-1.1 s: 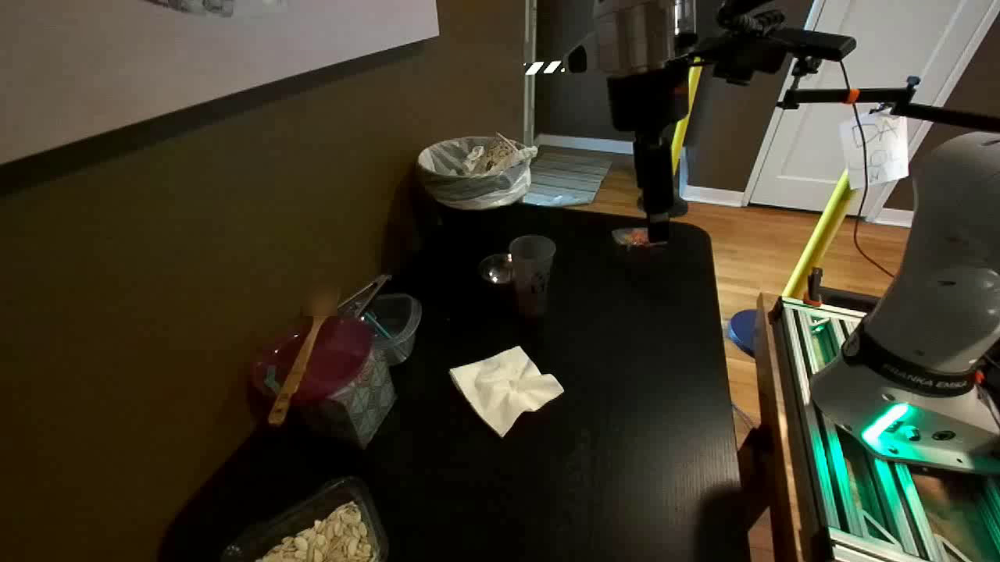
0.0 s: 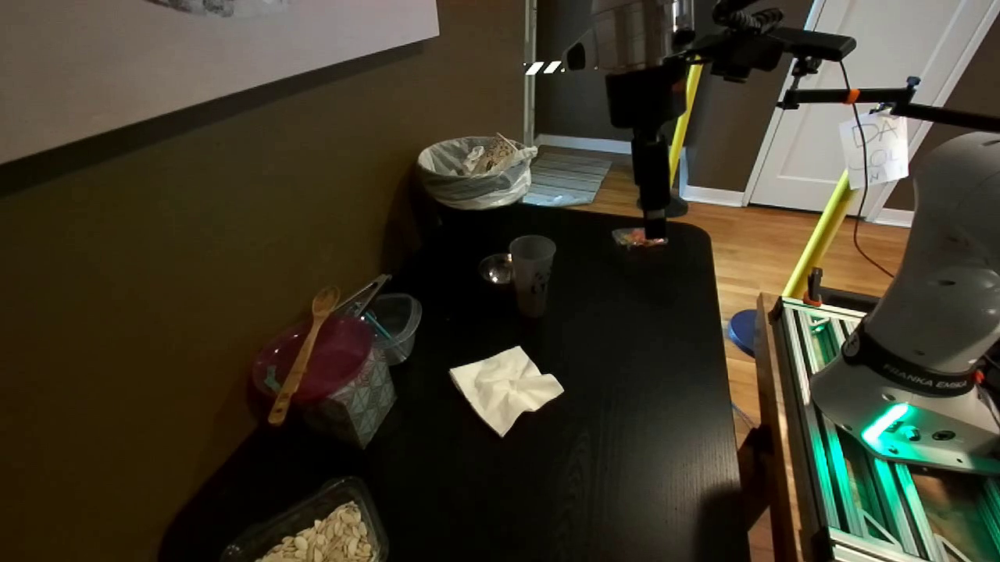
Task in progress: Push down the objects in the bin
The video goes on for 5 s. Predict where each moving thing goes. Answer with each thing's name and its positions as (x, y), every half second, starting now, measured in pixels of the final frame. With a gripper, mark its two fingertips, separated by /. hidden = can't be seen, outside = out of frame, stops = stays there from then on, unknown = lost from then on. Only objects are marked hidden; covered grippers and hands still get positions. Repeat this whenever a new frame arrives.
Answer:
gripper: (649, 205)/(654, 234) (603, 144)/(584, 161) (559, 120)/(527, 134) (548, 92)/(525, 119) (527, 98)/(512, 124) (520, 101)/(514, 127) (497, 117)/(506, 140) (489, 127)/(504, 146) (489, 138)/(506, 156) (496, 150)/(504, 159) (502, 164)/(504, 166)

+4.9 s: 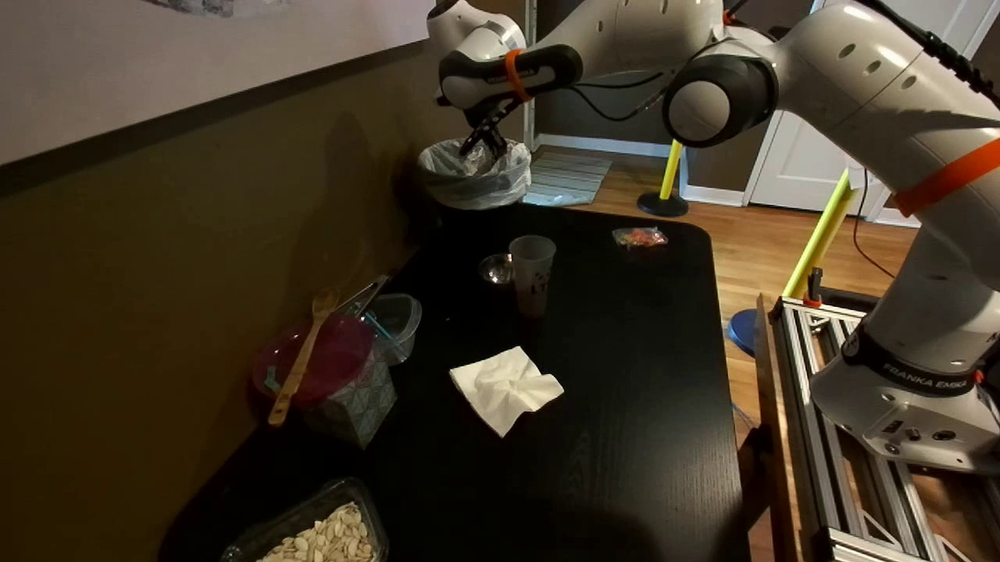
gripper: (502, 160)/(504, 162) (501, 172)/(501, 173) (495, 163)/(499, 170) (493, 121)/(501, 140) (513, 127)/(512, 143) (512, 136)/(503, 145) (492, 131)/(489, 133) (494, 137)/(494, 138) (495, 147)/(495, 147) (501, 157)/(501, 158) (503, 165)/(502, 165)

